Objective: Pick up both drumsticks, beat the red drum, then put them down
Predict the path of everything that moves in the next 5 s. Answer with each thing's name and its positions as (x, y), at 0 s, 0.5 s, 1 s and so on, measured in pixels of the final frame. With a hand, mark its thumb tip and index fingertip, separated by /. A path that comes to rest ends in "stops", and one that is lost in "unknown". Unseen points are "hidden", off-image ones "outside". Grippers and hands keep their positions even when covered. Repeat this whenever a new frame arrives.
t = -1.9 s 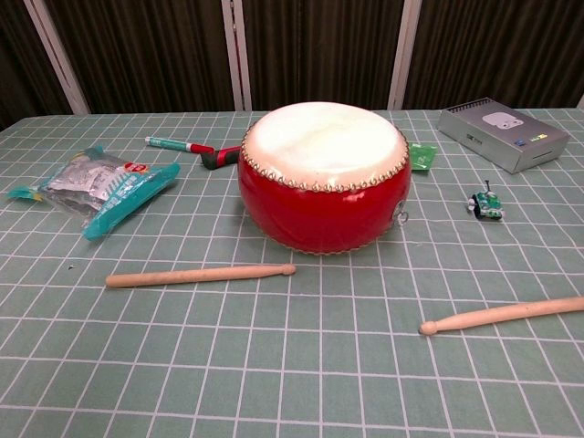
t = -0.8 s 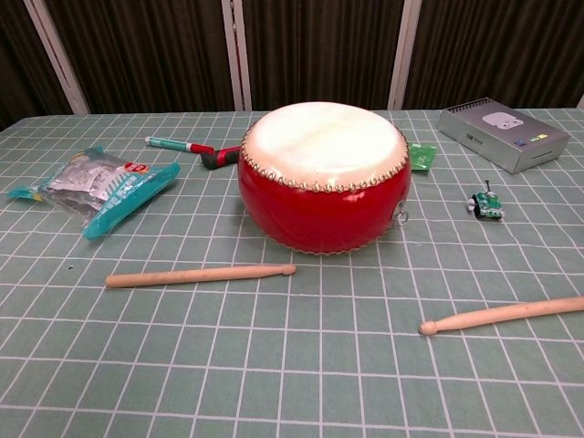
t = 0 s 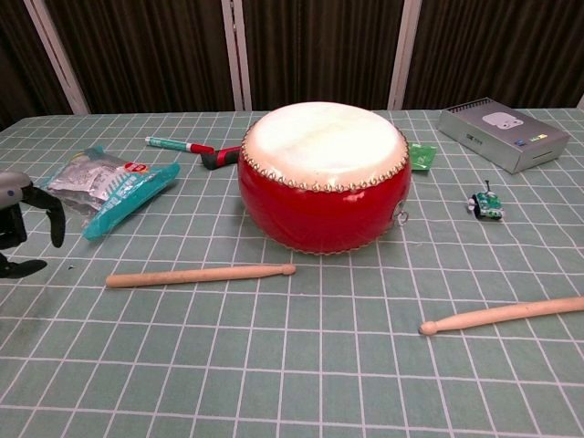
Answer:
wooden drumstick: (201, 276) (201, 276) (201, 276) (197, 268) (177, 232) (91, 143) (20, 109) (13, 107) (9, 99) stops
left robot hand: (46, 264)/(57, 245) (114, 273)/(124, 255) (138, 283)/(144, 267) (139, 281)/(143, 265) (115, 243)/(120, 226) outside outside outside outside outside outside
right robot hand: outside outside outside outside outside outside outside (582, 334)/(572, 302) (554, 323)/(541, 294) (562, 320)/(550, 293) (563, 312)/(554, 295)

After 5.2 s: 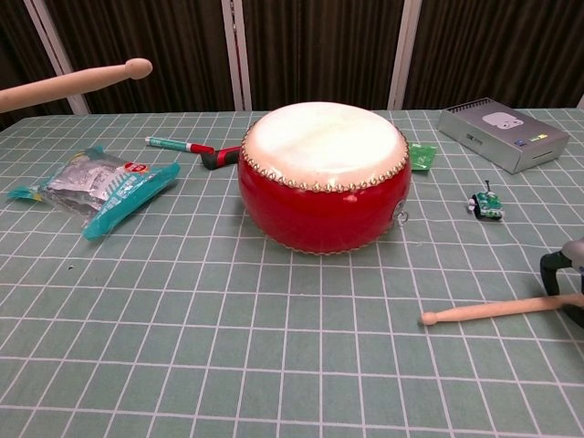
wooden drumstick: (8, 99) (7, 96) (3, 69) (15, 29) (80, 18) (138, 20) (151, 0) hidden hidden (162, 3) (217, 20)
wooden drumstick: (524, 306) (524, 281) (545, 185) (545, 86) (503, 82) (496, 76) (472, 41) (408, 129) (427, 85) (499, 42) (531, 26)
left robot hand: outside outside outside outside (22, 53)/(18, 28) (79, 47)/(75, 26) (88, 15)/(84, 0) (72, 5)/(70, 0) (70, 8)/(70, 0) (100, 22)/(98, 4) (158, 46)/(157, 26)
right robot hand: (562, 308)/(554, 296) (566, 297)/(558, 285) outside outside (555, 89)/(556, 76) (540, 84)/(544, 70) (497, 60)/(502, 46) (448, 150)/(447, 137) (475, 87)/(478, 71) (549, 48)/(553, 33) (581, 33)/(582, 18)

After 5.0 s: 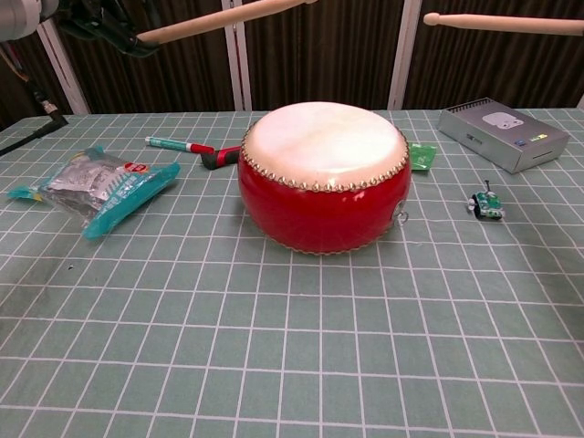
wooden drumstick: (217, 20) (258, 54) (234, 98) (248, 10) hidden hidden hidden hidden hidden (238, 23) (233, 118)
wooden drumstick: (531, 26) (553, 28) (557, 26) (535, 12) (486, 11) (437, 53) (390, 101) (411, 73) (480, 4) (516, 9) (539, 19)
left robot hand: (158, 46)/(157, 26) (199, 64)/(203, 44) (176, 106)/(186, 87) (181, 29)/(188, 7) outside outside outside outside outside (180, 35)/(183, 20) (178, 122)/(185, 104)
right robot hand: (581, 33)/(582, 18) outside outside outside (536, 26)/(538, 11) (484, 61)/(486, 45) (434, 97)/(431, 81) (458, 66)/(452, 53) (540, 7)/(542, 0) (571, 7)/(573, 0) outside

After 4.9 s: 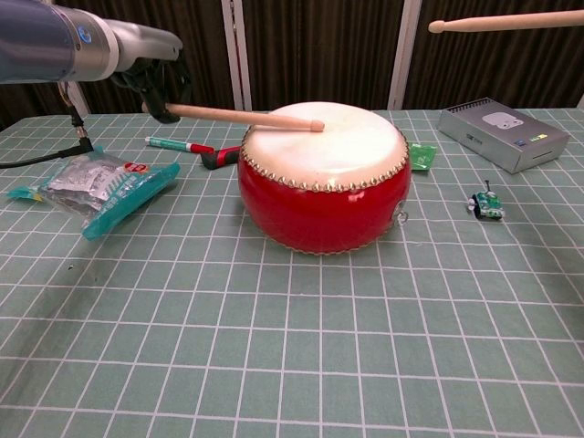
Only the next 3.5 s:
wooden drumstick: (234, 116) (232, 126) (162, 39) (103, 133) (94, 210) (108, 245) (131, 289) (136, 297)
wooden drumstick: (538, 20) (542, 14) (536, 18) (553, 93) (576, 219) (576, 293) (582, 322) (582, 336)
left robot hand: (178, 120)/(186, 100) (176, 134)/(181, 117) (107, 70)/(105, 47) (45, 162)/(48, 141) (36, 230)/(41, 210) (49, 259)/(56, 237) (61, 295)/(82, 253) (28, 260)/(53, 205)

